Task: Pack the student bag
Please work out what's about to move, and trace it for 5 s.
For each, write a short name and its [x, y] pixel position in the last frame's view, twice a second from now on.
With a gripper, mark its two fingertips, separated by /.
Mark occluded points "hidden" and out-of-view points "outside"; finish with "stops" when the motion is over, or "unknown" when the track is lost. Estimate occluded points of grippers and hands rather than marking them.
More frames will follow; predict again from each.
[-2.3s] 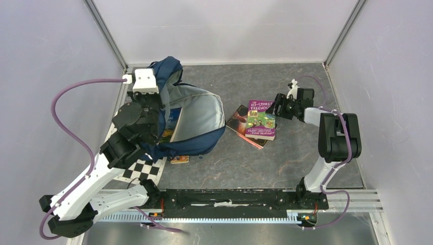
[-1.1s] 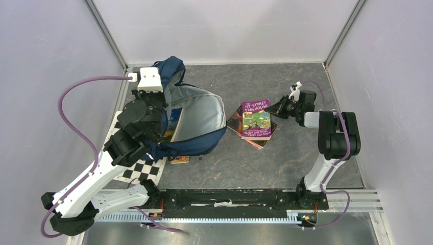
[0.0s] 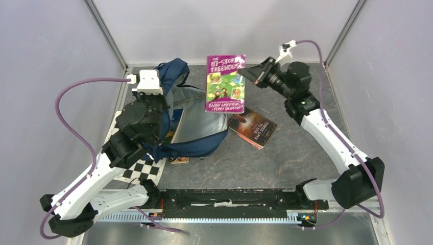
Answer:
navy blue backpack: [184, 114] [189, 116] [188, 116] [189, 115] [186, 114] [180, 114] [177, 114] [176, 114] [176, 115] [179, 118] [184, 124]
purple Treehouse book: [225, 84] [203, 121] [184, 121] [172, 122] [166, 122] [164, 123] [161, 124] [160, 125] [160, 126] [163, 128] [165, 131]
brown Three Days to See book: [252, 126] [252, 126] [252, 126] [252, 126] [252, 126] [251, 126] [251, 126] [254, 125] [258, 124] [263, 124] [267, 125]
robot's left gripper: [158, 80]/[159, 80] [163, 83]/[163, 83] [165, 83]/[165, 83] [169, 80]/[169, 80] [162, 76]/[162, 76] [146, 79]/[146, 79] [139, 81]/[139, 81] [139, 81]/[139, 81] [139, 82]/[139, 82] [142, 86]/[142, 86] [154, 89]/[175, 94]
robot's right gripper: [240, 71]/[240, 71] [212, 109]/[212, 109] [195, 110]/[195, 110] [182, 100]/[194, 101] [220, 80]/[240, 74] [247, 119]/[263, 110] [237, 130]/[249, 118] [235, 129]/[243, 120] [242, 120]/[242, 120] [254, 112]/[254, 112] [260, 104]/[260, 104]

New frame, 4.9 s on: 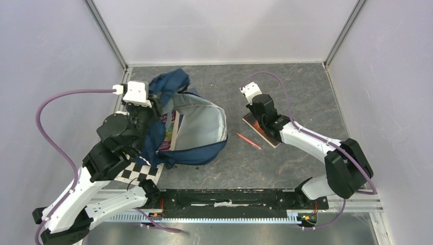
navy blue backpack: [181, 121] [194, 137] stops
brown Three Days to See book: [267, 125] [268, 125] [268, 125] [268, 125] [267, 126] [267, 127] [267, 127] [267, 127] [267, 127] [267, 125] [269, 105]
robot's left gripper: [151, 90]/[161, 91] [196, 96]/[215, 106] [239, 106]/[257, 108] [255, 121]/[272, 116] [249, 132]/[266, 126] [249, 134]/[265, 128] [251, 134]/[255, 133] [253, 135]/[255, 135] [253, 135]/[255, 134] [255, 121]/[259, 120] [260, 118]/[261, 117]
robot's right gripper: [260, 105]/[260, 105] [261, 110]/[272, 105] [276, 121]/[292, 118] [274, 123]/[288, 124] [273, 129]/[286, 133] [270, 120]/[283, 122] [266, 119]/[274, 119] [265, 120]/[272, 118] [264, 121]/[273, 119] [268, 128]/[280, 129] [268, 127]/[280, 129]

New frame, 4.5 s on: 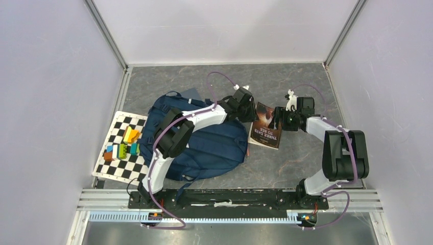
navy blue backpack: [193, 138] [193, 138] [193, 138] [193, 138] [193, 138] [193, 138] [193, 138] [193, 138] [194, 136] [189, 126] [186, 123]
brown Three Days to See book: [267, 126] [269, 106] [272, 87] [274, 66] [275, 60] [288, 67] [293, 87] [294, 93] [292, 96] [258, 109] [228, 120]
robot's left gripper: [255, 121]/[259, 120] [260, 118]/[261, 117] [263, 103]/[263, 103] [259, 60]/[259, 60] [253, 57]/[254, 57] [231, 109]/[248, 120] [229, 136]/[244, 147] [236, 138]/[247, 143] [243, 126]/[243, 126] [217, 79]/[217, 79] [205, 76]/[205, 76]
robot's right gripper: [268, 128]/[280, 129] [268, 127]/[280, 129] [276, 116]/[291, 119] [279, 73]/[287, 75] [268, 64]/[268, 63] [281, 73]/[288, 75] [285, 91]/[293, 92] [286, 94]/[294, 95] [284, 98]/[292, 99] [251, 110]/[256, 112] [217, 121]/[222, 121]

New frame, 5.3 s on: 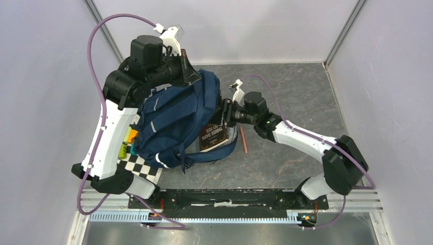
navy blue backpack: [185, 122] [183, 121] [183, 120] [182, 119] [180, 107] [178, 95] [181, 75] [214, 70] [241, 71] [247, 76] [245, 67]
brown Three Days to See book: [212, 126] [189, 129] [179, 129] [176, 129] hidden hidden hidden hidden hidden hidden hidden
robot's left gripper: [200, 76]/[200, 76] [196, 74]/[196, 74] [193, 72]/[193, 72] [187, 68]/[187, 68] [185, 66]/[185, 66] [182, 63]/[182, 63] [165, 19]/[165, 19] [200, 0]/[200, 0] [237, 13]/[243, 14] [219, 20]/[239, 23] [200, 60]/[219, 63]
robot's right gripper: [206, 122]/[210, 123] [181, 126]/[184, 125] [174, 130]/[184, 128] [197, 117]/[209, 112] [229, 124]/[241, 116] [219, 124]/[219, 124] [193, 57]/[193, 57] [228, 51]/[228, 51] [255, 70]/[255, 70] [259, 52]/[277, 54] [247, 31]/[260, 32]

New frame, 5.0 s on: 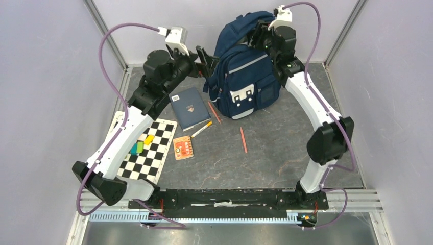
dark blue notebook: [190, 108] [190, 108] [190, 108] [190, 108] [190, 108] [190, 108] [190, 108] [190, 109] [190, 109] [197, 121] [208, 128]
white marker with yellow cap: [202, 129] [202, 129] [202, 129] [202, 129] [202, 129] [202, 129] [202, 129] [202, 129] [202, 129] [213, 135] [228, 139]
robot's left gripper: [199, 55]/[218, 58] [211, 74]/[229, 75] [209, 70]/[227, 70] [179, 83]/[198, 79] [161, 117]/[175, 106] [162, 114]/[175, 103] [167, 105]/[178, 97] [168, 80]/[180, 74] [180, 90]/[193, 86] [181, 107]/[194, 102] [189, 122]/[203, 119]
robot's right gripper: [249, 33]/[262, 34] [251, 26]/[268, 27] [263, 40]/[280, 37] [231, 103]/[243, 89] [188, 133]/[196, 115] [177, 121]/[188, 107] [182, 119]/[194, 107] [184, 128]/[194, 116] [187, 129]/[195, 115] [198, 138]/[206, 123] [217, 146]/[227, 132]

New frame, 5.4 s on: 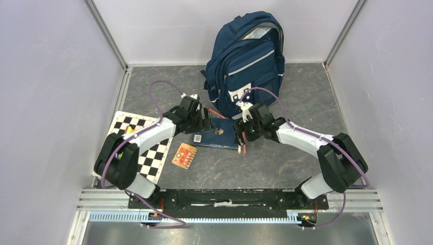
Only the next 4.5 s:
dark blue notebook: [216, 133] [216, 133] [214, 133] [214, 133] [215, 132] [216, 131] [215, 133] [209, 140] stops
red pen: [244, 140] [244, 140] [244, 140] [245, 140] [248, 140] [250, 141] stops
robot's left gripper: [197, 130]/[212, 127] [191, 129]/[206, 126] [190, 131]/[204, 127] [186, 133]/[201, 129] [195, 134]/[209, 131] [194, 134]/[208, 130] [192, 131]/[204, 126] [179, 145]/[194, 137] [178, 145]/[192, 135] [184, 139]/[194, 131]
robot's right gripper: [235, 142]/[247, 136] [233, 139]/[240, 137] [231, 138]/[238, 137] [230, 137]/[236, 137] [236, 135]/[244, 135] [229, 133]/[238, 133] [227, 135]/[236, 133] [221, 140]/[229, 137] stops

